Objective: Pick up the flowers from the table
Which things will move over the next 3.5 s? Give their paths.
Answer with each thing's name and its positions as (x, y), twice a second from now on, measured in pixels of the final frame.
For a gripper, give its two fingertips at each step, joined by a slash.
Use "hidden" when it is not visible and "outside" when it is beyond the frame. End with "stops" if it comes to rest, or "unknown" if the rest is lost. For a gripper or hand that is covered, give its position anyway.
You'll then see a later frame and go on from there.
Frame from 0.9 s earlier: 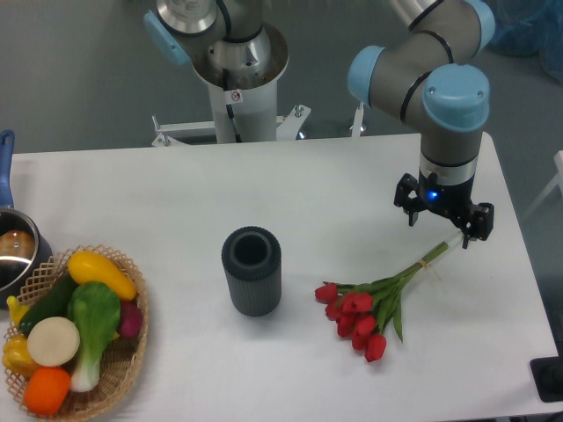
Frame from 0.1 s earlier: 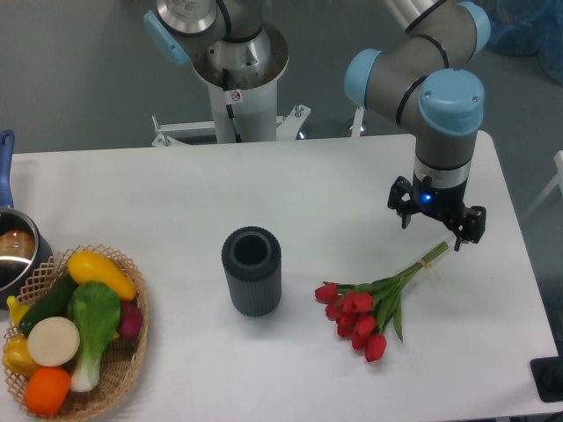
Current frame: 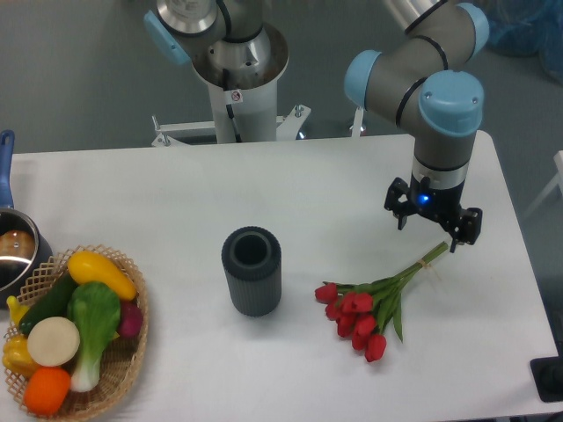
red tulip bouquet: (378, 300) (378, 300) (378, 300) (378, 300) (380, 300) (387, 299) (399, 292) (414, 283)
gripper: (453, 247)/(405, 227) (433, 269)/(388, 246) (427, 288)/(383, 264) (422, 302)/(379, 277) (400, 309)/(367, 286) (386, 300)/(386, 300) (413, 282)/(413, 282) (423, 272)/(423, 272)

